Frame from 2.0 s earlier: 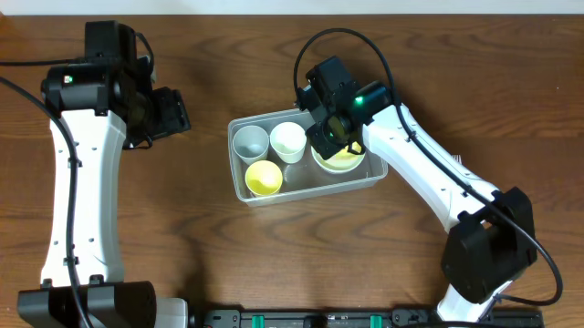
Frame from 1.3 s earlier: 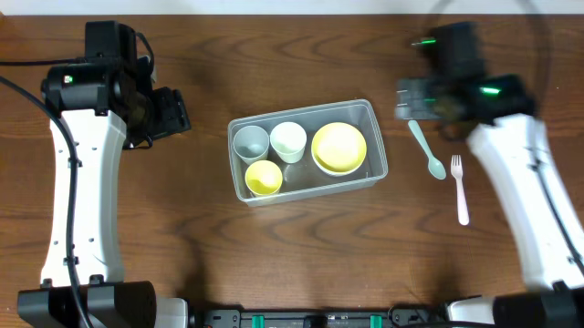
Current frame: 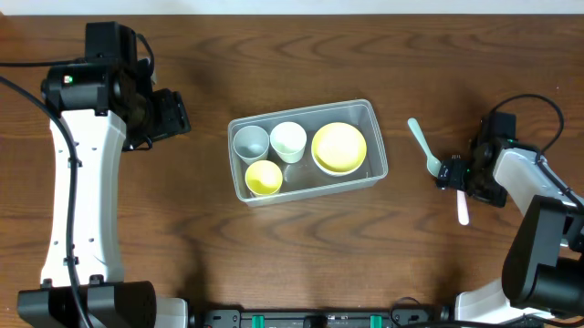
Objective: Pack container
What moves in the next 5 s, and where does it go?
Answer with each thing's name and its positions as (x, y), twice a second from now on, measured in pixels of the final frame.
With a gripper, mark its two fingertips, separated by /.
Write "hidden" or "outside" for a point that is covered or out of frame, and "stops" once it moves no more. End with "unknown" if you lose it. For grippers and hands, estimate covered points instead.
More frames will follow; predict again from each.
pale pink plastic fork: (460, 190) (460, 190) (460, 190) (455, 179) (438, 125) (371, 122) (333, 169) (323, 180) stops
robot's right gripper: (443, 181)/(483, 195) (444, 175)/(476, 187) (452, 184)/(464, 188) (457, 186)/(460, 187) (454, 148)/(457, 149) (348, 126)/(350, 123) (323, 168)/(323, 164) (319, 169)/(323, 151) (390, 90)/(430, 76) (416, 137)/(450, 133) (410, 143)/(436, 140)

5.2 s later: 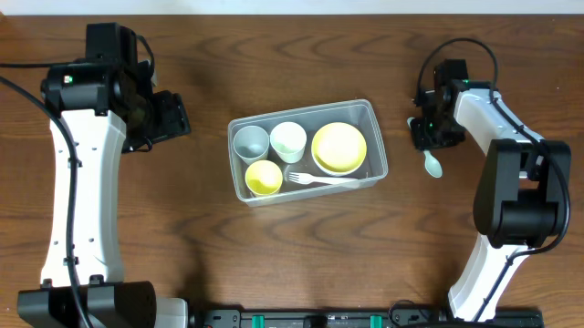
pale pink plastic fork: (322, 179) (322, 179) (322, 179) (322, 179) (322, 180) (321, 182) (321, 184) (321, 192) stops
mint green plastic spoon: (425, 149) (427, 148) (411, 146) (341, 143) (330, 157) (335, 175) (337, 184) (336, 192) stops
robot's left gripper: (150, 138)/(185, 126) (150, 138)/(185, 126) (150, 138)/(185, 126) (150, 138)/(185, 126) (150, 138)/(185, 126) (150, 138)/(185, 126) (149, 138)/(185, 126) (150, 138)/(185, 126) (149, 138)/(185, 126) (171, 114)/(220, 108) (173, 112)/(223, 108)
robot's right gripper: (416, 145)/(430, 143) (423, 145)/(426, 145) (421, 119)/(424, 118) (335, 134)/(336, 130) (318, 178)/(319, 164) (333, 131)/(340, 121) (366, 152)/(367, 151) (372, 188)/(372, 188) (355, 118)/(361, 115) (427, 65)/(478, 73) (439, 72)/(490, 83)

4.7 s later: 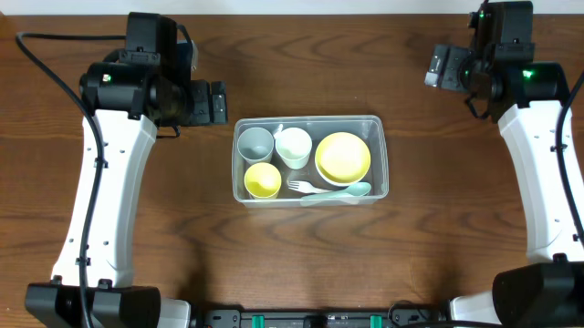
robot's left gripper: (173, 112)/(223, 108) (172, 121)/(222, 117) (166, 167)/(219, 167) (158, 218)/(211, 221) (158, 218)/(211, 221) (158, 218)/(211, 221) (158, 218)/(211, 221) (158, 218)/(211, 221) (158, 218)/(211, 221) (157, 223)/(208, 223) (153, 185)/(202, 184)
robot's right gripper: (437, 64)/(489, 74) (446, 81)/(499, 93) (438, 166)/(489, 180) (440, 197)/(489, 213) (436, 201)/(484, 216) (444, 202)/(492, 219) (437, 178)/(488, 182) (428, 181)/(477, 183) stops

